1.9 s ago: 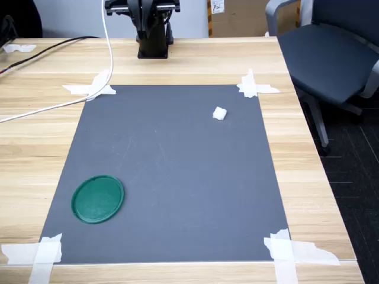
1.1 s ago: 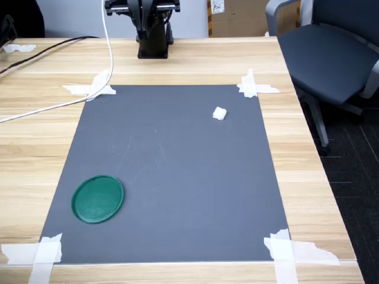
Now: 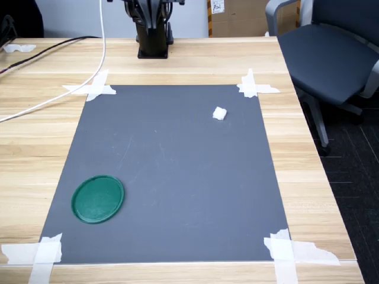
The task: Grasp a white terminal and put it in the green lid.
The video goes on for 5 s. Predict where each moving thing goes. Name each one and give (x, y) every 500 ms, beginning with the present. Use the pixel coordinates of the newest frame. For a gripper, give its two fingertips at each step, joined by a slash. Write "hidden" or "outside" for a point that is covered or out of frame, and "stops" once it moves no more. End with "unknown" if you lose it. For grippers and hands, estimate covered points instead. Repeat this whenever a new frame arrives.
gripper: (153, 36)/(153, 36) (172, 40)/(172, 40) (174, 34)/(174, 34) (177, 29)/(175, 31) (189, 42)/(172, 54) (199, 41)/(177, 57) (215, 53)/(201, 70) (222, 67)/(214, 86) (214, 86)/(208, 105) (219, 89)/(214, 108) (219, 102)/(216, 121)

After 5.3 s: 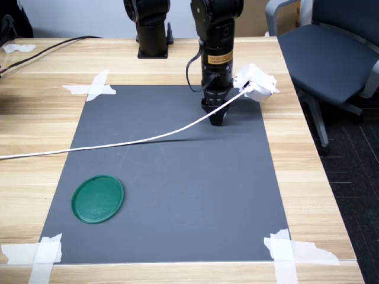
white terminal: (220, 113) (224, 114) (198, 103) (155, 97) (103, 109) (76, 143) (76, 180) hidden hidden hidden hidden
gripper: (219, 105)/(217, 125) (224, 109)/(222, 120) (210, 100)/(203, 109) (163, 95)/(150, 103) (112, 103)/(91, 109) (86, 146)/(64, 154) (89, 176)/(68, 184) (115, 178)/(95, 188) (107, 181)/(88, 191) (108, 181)/(87, 192) (93, 187)/(62, 198)

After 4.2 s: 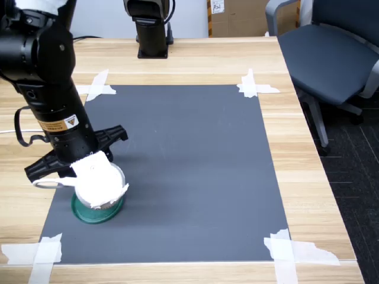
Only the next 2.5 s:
gripper: (107, 181)/(88, 191) (105, 182)/(79, 195) (75, 174)/(43, 182) (23, 92)/(23, 92) outside outside

